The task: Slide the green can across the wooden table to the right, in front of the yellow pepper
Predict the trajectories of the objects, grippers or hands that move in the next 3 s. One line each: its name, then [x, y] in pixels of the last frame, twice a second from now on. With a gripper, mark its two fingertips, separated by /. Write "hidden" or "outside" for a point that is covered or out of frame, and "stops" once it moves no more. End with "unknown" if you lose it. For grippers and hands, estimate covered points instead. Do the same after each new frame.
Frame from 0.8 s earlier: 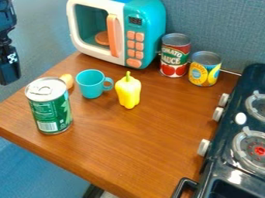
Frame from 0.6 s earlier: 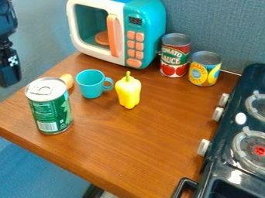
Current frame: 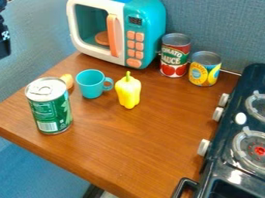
green can: [49, 106] [49, 106] [49, 106] [58, 109] [96, 126] [113, 136] [124, 141]
black robot gripper: [0, 51]/[0, 58] [0, 65]/[2, 72] [0, 79]/[10, 86] [13, 88]/[32, 96] [44, 110]/[67, 118] [53, 99]/[78, 107] [58, 93]/[85, 101]

